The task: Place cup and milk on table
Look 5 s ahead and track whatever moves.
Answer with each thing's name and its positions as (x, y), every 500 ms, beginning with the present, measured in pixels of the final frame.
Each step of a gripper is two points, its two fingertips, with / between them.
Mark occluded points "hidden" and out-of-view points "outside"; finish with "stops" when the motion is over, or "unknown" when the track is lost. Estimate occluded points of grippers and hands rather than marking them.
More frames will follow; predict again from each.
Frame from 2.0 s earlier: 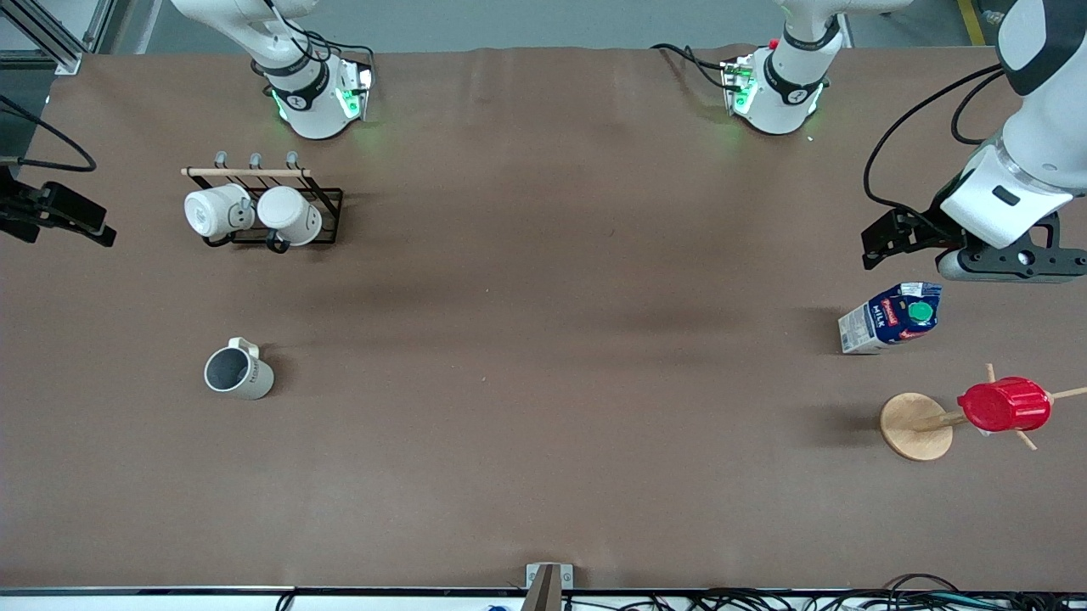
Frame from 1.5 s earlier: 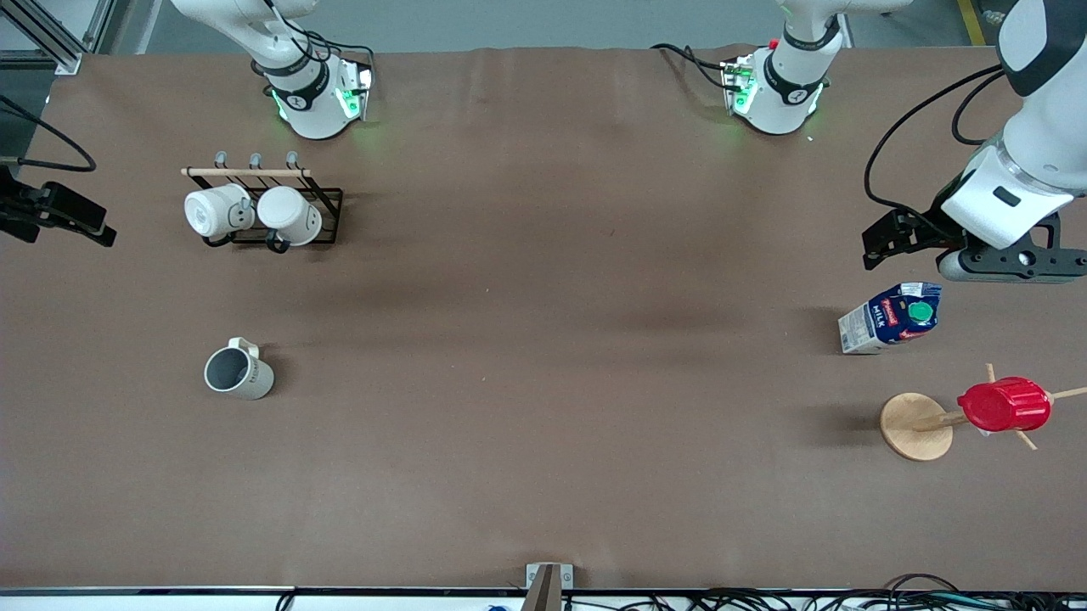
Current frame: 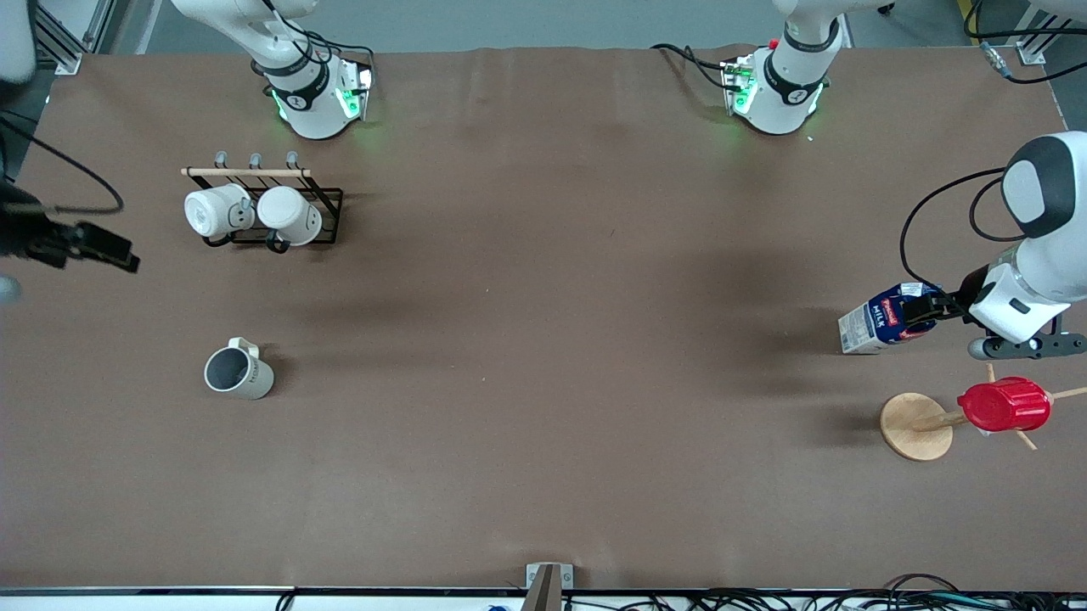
white-grey mug with dark interior: (239, 370) (239, 370) (239, 370) (239, 370) (264, 362) (369, 337) (458, 319) (494, 313) (530, 307) stops
blue and white milk carton: (888, 319) (888, 319) (888, 319) (888, 320) (894, 328) (886, 344) (826, 344) (738, 330) (652, 317) (627, 313) (602, 310)
robot's left gripper: (908, 322)/(962, 319) (899, 325)/(950, 322) (891, 322)/(941, 319) (896, 321)/(927, 320) (906, 327)/(926, 325) (914, 345)/(935, 344) (871, 347)/(894, 349) (772, 330)/(793, 333) (655, 303)/(675, 307) (598, 304)/(617, 305) (600, 302)/(620, 302)
robot's right gripper: (69, 264)/(135, 268) (136, 351)/(191, 352) (177, 374)/(225, 374) (208, 374)/(235, 374) (228, 377)/(230, 377) (341, 341)/(343, 341) (481, 302)/(483, 303) (510, 301)/(512, 302) (503, 296)/(527, 301) (412, 307)/(464, 316) (196, 276)/(262, 288)

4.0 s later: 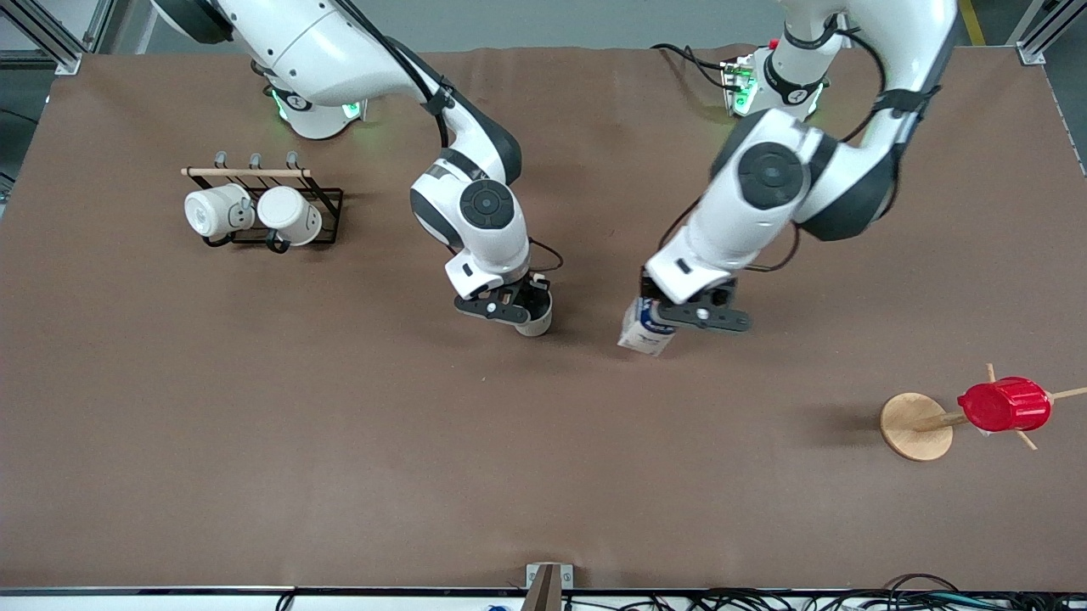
blue and white milk carton: (652, 317) (627, 313) (602, 310) (590, 304) (587, 300) stops
robot's left gripper: (656, 304)/(676, 307) (598, 304)/(617, 305) (600, 302)/(620, 302) (579, 294)/(599, 294) (584, 293)/(603, 293) (585, 293)/(604, 292) (584, 293)/(603, 292) (570, 294)/(620, 293) (643, 307)/(701, 298) (724, 314)/(785, 302) (748, 312)/(810, 303)
robot's right gripper: (503, 296)/(527, 301) (414, 307)/(466, 316) (199, 277)/(265, 288) (36, 253)/(109, 261) (30, 249)/(101, 258) (33, 250)/(105, 257) (32, 249)/(104, 256) (32, 248)/(104, 254) stops

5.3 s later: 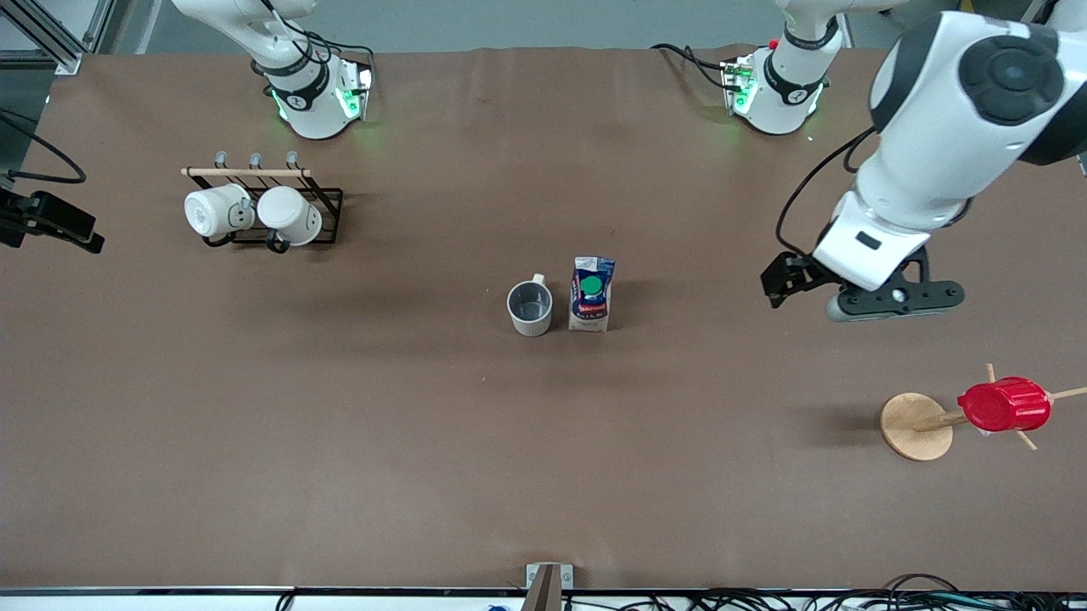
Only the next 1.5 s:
robot's left gripper: (774, 302)/(839, 297) (863, 266)/(929, 267) (868, 243)/(933, 243) (873, 253)/(940, 253)

